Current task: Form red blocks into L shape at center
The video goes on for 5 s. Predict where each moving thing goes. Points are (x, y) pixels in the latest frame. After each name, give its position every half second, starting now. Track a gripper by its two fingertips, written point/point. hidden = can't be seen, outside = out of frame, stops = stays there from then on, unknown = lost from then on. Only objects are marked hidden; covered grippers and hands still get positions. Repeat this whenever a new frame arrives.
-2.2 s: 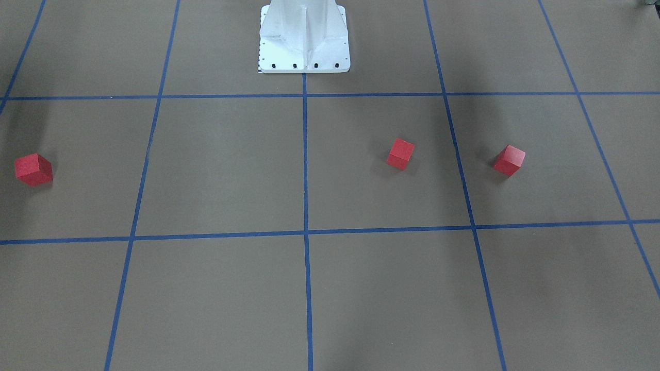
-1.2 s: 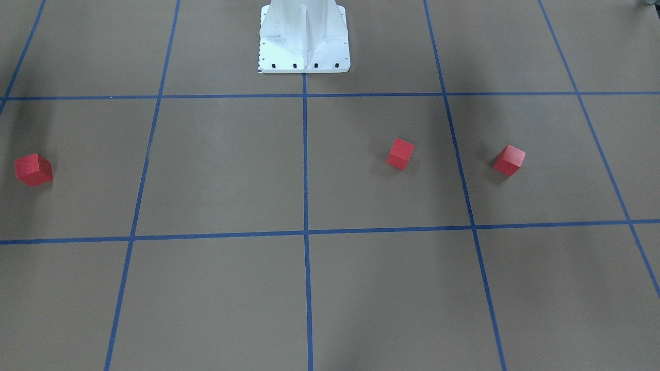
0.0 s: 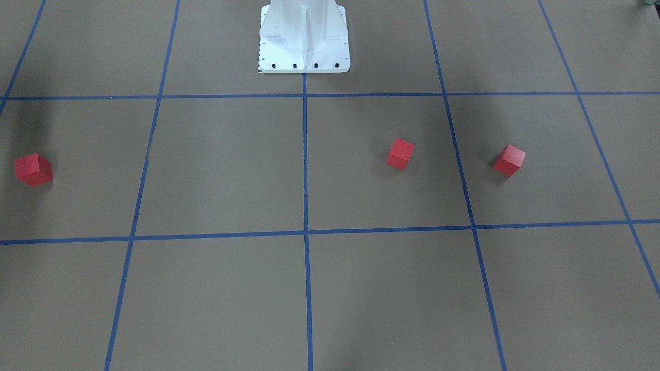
red block: (34, 169) (34, 169) (34, 169) (34, 169) (34, 169) (55, 178) (77, 186) (125, 190) (229, 178) (280, 163) (302, 153)
robot's left gripper: outside outside outside outside outside stops
robot's right gripper: outside outside outside (31, 150)/outside (44, 160)/(5, 172) (44, 165)/(13, 175) (54, 174)/(31, 182) (137, 190)/(114, 195) (245, 175)/(222, 176) (304, 159)/(284, 159) (314, 151)/(294, 150)

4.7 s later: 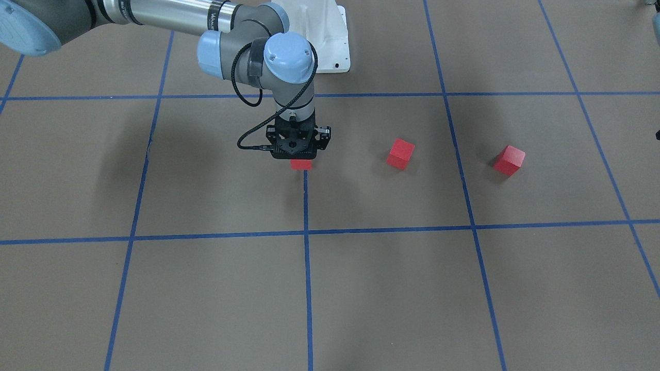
robot's left gripper: outside/(659, 139) outside/(659, 139) outside/(659, 139) outside/(659, 140) outside/(659, 140) outside/(654, 141) (606, 171)/(564, 150) (478, 170)/(443, 151) (426, 158)/(394, 143) (416, 157)/(385, 142) (413, 159)/(383, 145)
robot's right gripper: (312, 156)/(291, 156) (313, 149)/(293, 148) (314, 147)/(294, 147) (314, 147)/(294, 147) (322, 144)/(290, 144) (319, 148)/(282, 148) (241, 172)/(197, 176) (96, 197)/(46, 208) (28, 189)/outside (20, 188)/outside (20, 188)/outside

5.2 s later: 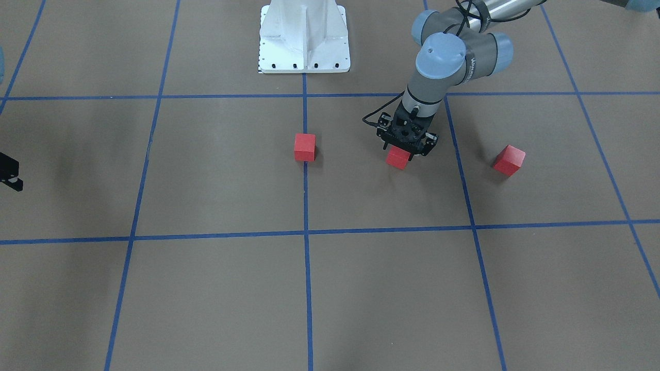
red block: (399, 155) (386, 146) (340, 145) (310, 160) (298, 169) (300, 168) stops
robot's left gripper: (411, 159)/(385, 147) (397, 151)/(379, 142) (354, 145)/(333, 139) (313, 164)/(291, 161) (306, 171)/(284, 169) (307, 170)/(286, 168) (312, 169)/(292, 168) stops

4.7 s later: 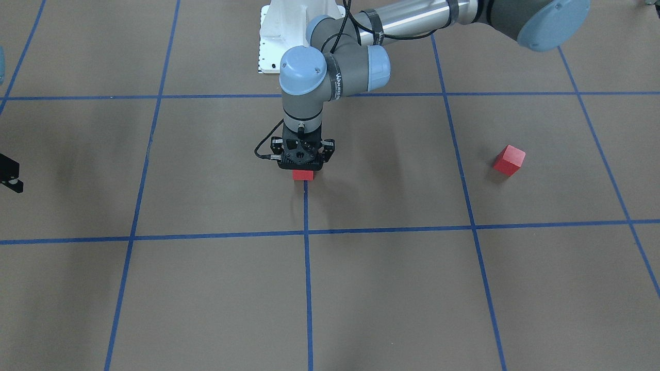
robot's left gripper: (313, 169)/(293, 168) (313, 169)/(293, 167) (314, 169)/(294, 167) (314, 168)/(294, 167) (314, 168)/(294, 167) (314, 168)/(294, 167) (318, 167)/(290, 165) (323, 152)/(287, 149) (386, 140)/(350, 128) (485, 155)/(448, 140) (536, 148)/(500, 133)

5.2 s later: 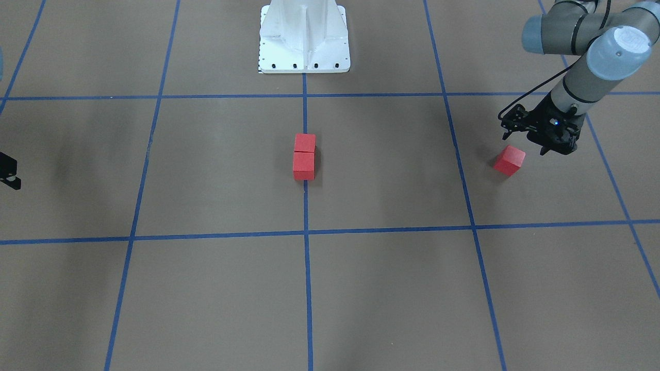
red block: (509, 160) (509, 160) (509, 160) (509, 160) (509, 160) (509, 160) (498, 159) (476, 165) (452, 173) (430, 179) (407, 180)
robot's left gripper: (539, 152)/(505, 138) (537, 165)/(504, 152) (532, 165)/(499, 152) (526, 164)/(498, 153) (523, 163)/(496, 152) (521, 161)/(501, 153) (511, 160)/(492, 151) (477, 169)/(460, 156) (460, 182)/(444, 166) (434, 184)/(423, 165) (411, 192)/(408, 173)
robot's right gripper: (18, 187)/outside (18, 187)/outside (17, 187)/outside (17, 187)/outside (17, 187)/outside (17, 187)/outside (13, 187)/outside (6, 187)/outside (1, 188)/outside outside outside

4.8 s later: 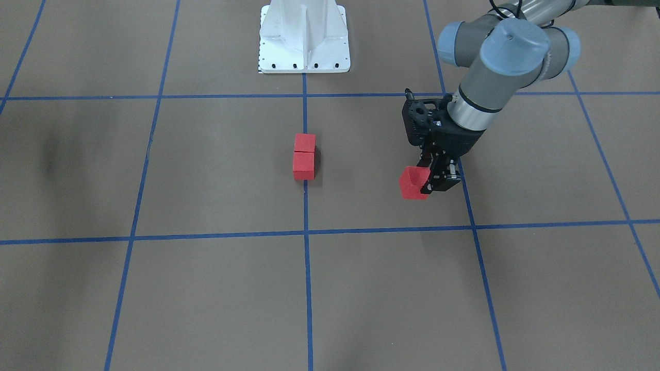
red block: (416, 182) (387, 174) (358, 165) (331, 157) (327, 155) (323, 153) (324, 155) (325, 158) stops
robot's left gripper: (423, 192)/(418, 173) (377, 181)/(376, 163) (342, 170)/(341, 151) (336, 166)/(335, 148) (332, 163)/(332, 145) (328, 163)/(327, 145) (328, 164)/(327, 146) (329, 167)/(328, 149) stops

